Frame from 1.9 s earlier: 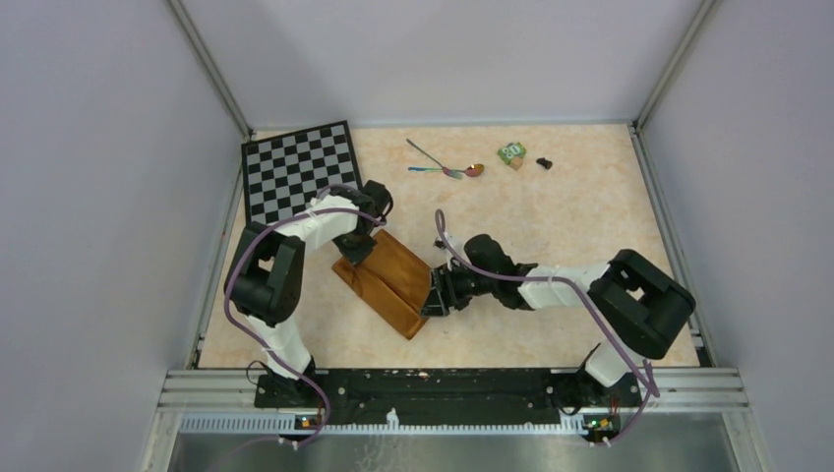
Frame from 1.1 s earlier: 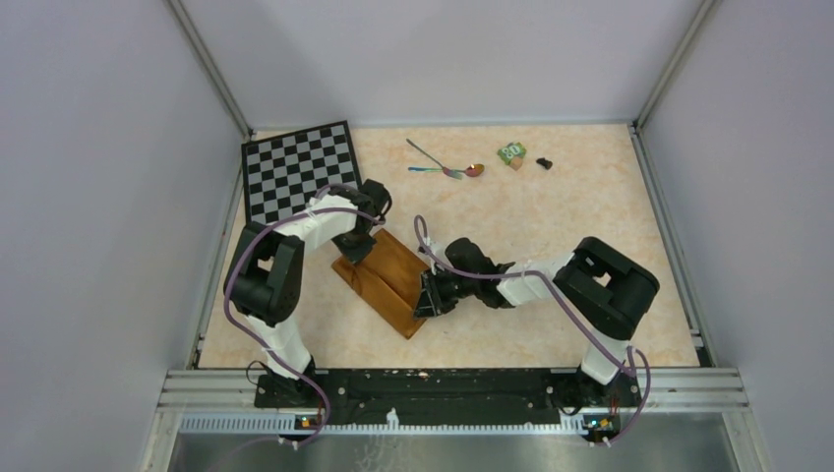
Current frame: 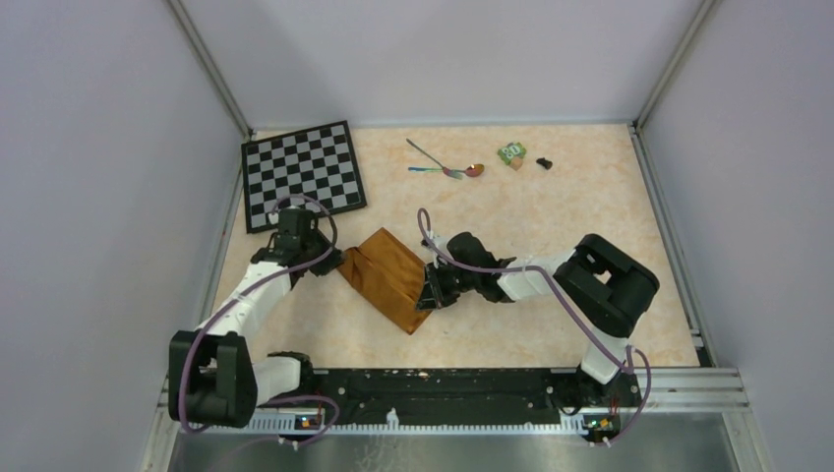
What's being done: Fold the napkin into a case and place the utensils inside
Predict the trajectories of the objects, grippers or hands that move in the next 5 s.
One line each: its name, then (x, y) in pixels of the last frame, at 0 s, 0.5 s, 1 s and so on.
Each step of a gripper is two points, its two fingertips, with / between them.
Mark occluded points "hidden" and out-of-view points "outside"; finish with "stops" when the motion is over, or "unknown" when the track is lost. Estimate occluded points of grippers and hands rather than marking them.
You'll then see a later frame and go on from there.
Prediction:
brown cloth napkin: (390, 279) (390, 279) (390, 275) (390, 275) (390, 275) (388, 274) (389, 274) (396, 276) (405, 272) (422, 267) (424, 265)
robot's left gripper: (344, 260)/(346, 258) (355, 260)/(355, 260) (350, 260)/(350, 260) (351, 258)/(352, 257) (356, 252)/(356, 252) (356, 253)/(356, 253) (358, 247)/(360, 245) (374, 269)/(374, 269) (382, 267)/(382, 267) (415, 248)/(421, 246) (434, 279)/(465, 280)
robot's right gripper: (416, 307)/(417, 306) (416, 306)/(416, 306) (414, 302)/(415, 302) (414, 304)/(415, 304) (414, 304)/(415, 303) (414, 304)/(415, 304) (413, 305)/(419, 303) (419, 298)/(431, 294) (423, 291)/(427, 289) (427, 282)/(438, 280) (485, 272)/(499, 277)

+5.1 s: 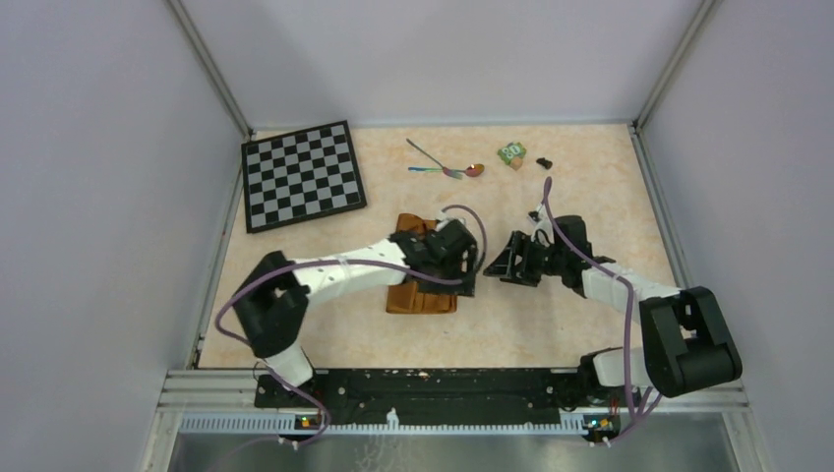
robot's left gripper: (439, 290)/(470, 292) (441, 301)/(465, 306) (445, 304)/(454, 305) (444, 302)/(444, 302) (446, 302)/(446, 302) (448, 303)/(448, 303) (453, 304)/(453, 304) (410, 248)/(420, 244) (425, 249)/(425, 249) (428, 255)/(428, 255) (417, 256)/(423, 253)
robot's right gripper: (485, 272)/(500, 277) (487, 275)/(501, 280) (487, 278)/(502, 283) (477, 272)/(492, 281) (455, 264)/(467, 274) (452, 255)/(462, 263) (457, 256)/(457, 256) (453, 255)/(453, 255) (454, 255)/(454, 255) (432, 249)/(432, 249) (425, 249)/(425, 249)

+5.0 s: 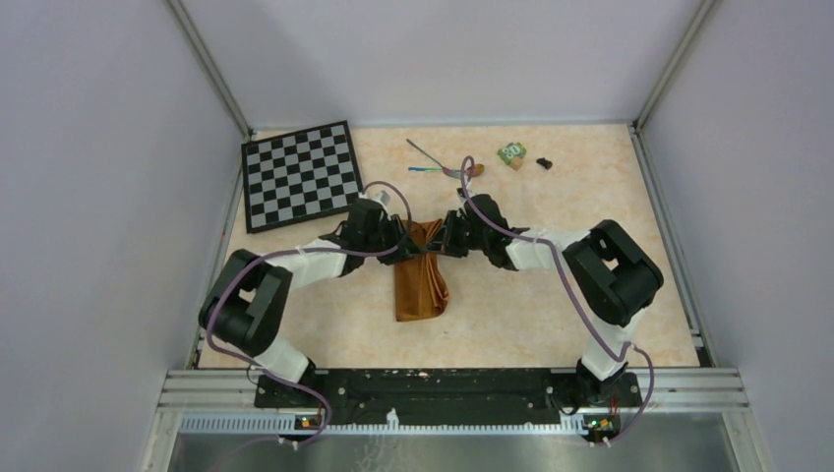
brown cloth napkin: (421, 271) (420, 270) (414, 270) (411, 268) (409, 267) (408, 268) (408, 269) (413, 276) (434, 292) stops
robot's left gripper: (413, 255)/(421, 251) (390, 266)/(399, 261) (397, 267)/(398, 267) (398, 267)/(398, 267) (397, 267)/(398, 267) (380, 278)/(398, 270) (395, 282)/(401, 279) (404, 289)/(406, 288) (410, 303)/(425, 294) (435, 249)/(436, 248) (424, 256)/(424, 256)
robot's right gripper: (425, 248)/(425, 248) (424, 248)/(424, 248) (409, 252)/(409, 252) (399, 255)/(399, 255) (396, 256)/(396, 256) (396, 255)/(396, 255) (394, 258)/(394, 258) (408, 271)/(417, 272) (437, 311)/(442, 311) (438, 314)/(441, 314) (428, 330)/(430, 330)

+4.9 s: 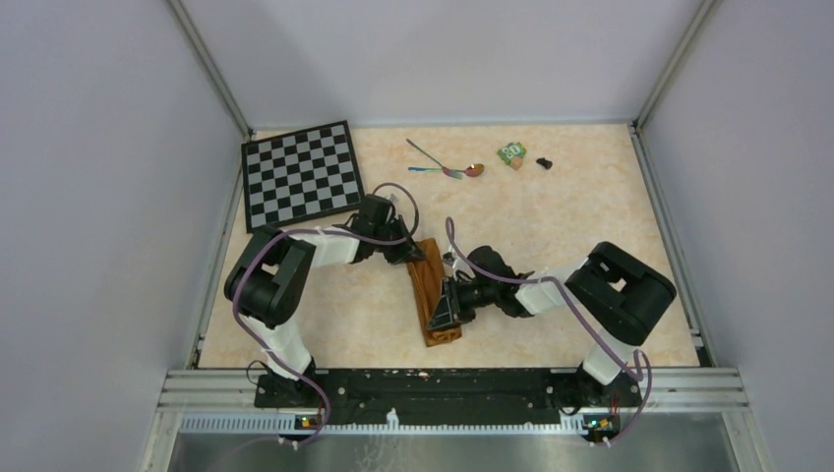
robot's left gripper: (424, 256)/(424, 256) (423, 254)/(424, 253) (405, 226)/(421, 221) (353, 255)/(378, 246) (354, 270)/(379, 261) (356, 271)/(380, 262) (356, 272)/(381, 263) (357, 275)/(381, 265) (357, 275)/(381, 266) (364, 273)/(389, 265) (393, 270)/(404, 268)
robot's right gripper: (428, 326)/(430, 326) (430, 319)/(434, 318) (452, 323)/(458, 320) (414, 267)/(431, 257) (407, 256)/(422, 245) (412, 259)/(420, 253) (414, 258)/(414, 258) (407, 266)/(415, 258) (411, 262)/(417, 257) (413, 259)/(413, 259) (419, 257)/(419, 257)

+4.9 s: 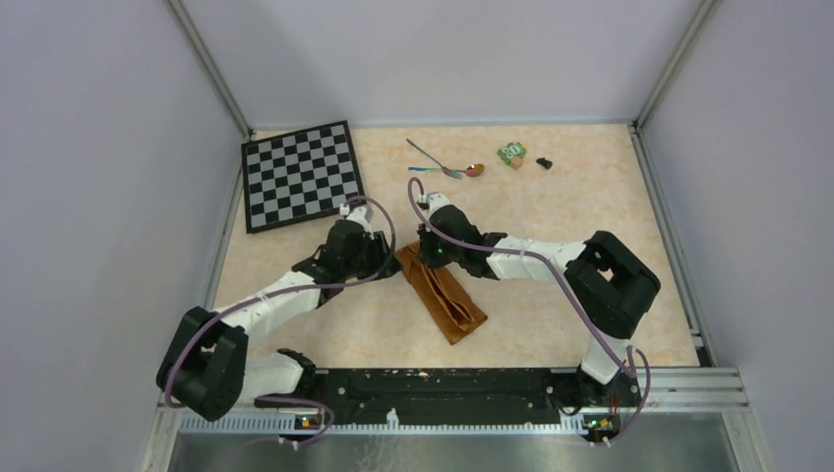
robot's left gripper: (389, 268)/(401, 266) (402, 262)/(410, 262) (407, 261)/(415, 262) (408, 262)/(413, 262) (408, 260)/(408, 260) (410, 257)/(410, 257) (409, 257)/(409, 257) (409, 263)/(409, 263) (406, 265)/(406, 265) (391, 270)/(407, 269) (378, 281)/(385, 278)
robot's right gripper: (418, 256)/(418, 256) (419, 256)/(419, 256) (420, 256)/(420, 256) (420, 257)/(420, 257) (419, 258)/(419, 258) (420, 266)/(420, 266) (425, 277)/(425, 277) (412, 273)/(412, 273) stops

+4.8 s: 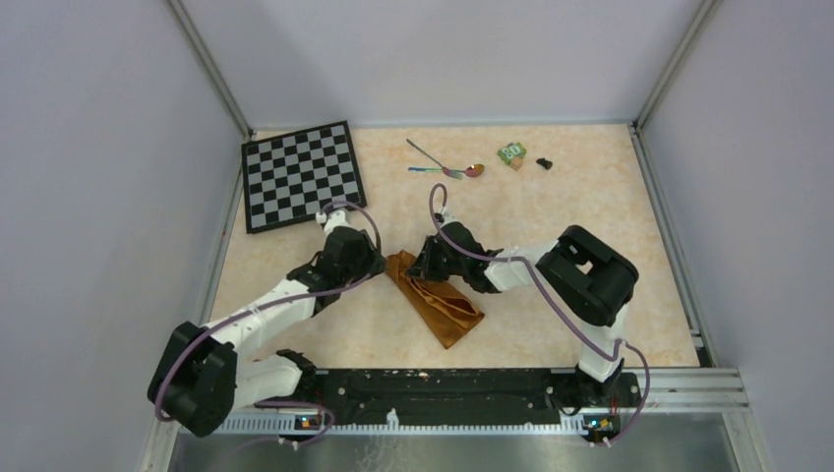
robot's left gripper: (370, 267)/(385, 261) (389, 285)/(393, 283) (380, 255)/(388, 252) (383, 260)/(391, 258) (386, 265)/(391, 265) (388, 262)/(388, 262) (384, 269)/(384, 269) (383, 269)/(383, 269) (384, 269)/(384, 269) (384, 272)/(385, 271) (374, 272)/(382, 270)
robot's right gripper: (407, 272)/(407, 272) (398, 272)/(398, 272) (401, 272)/(401, 272) (401, 272)/(401, 272) (401, 272)/(401, 272) (399, 275)/(399, 275) (395, 282)/(400, 281) (388, 273)/(394, 271) (386, 274)/(389, 273) (384, 276)/(388, 276) (396, 277)/(400, 276)

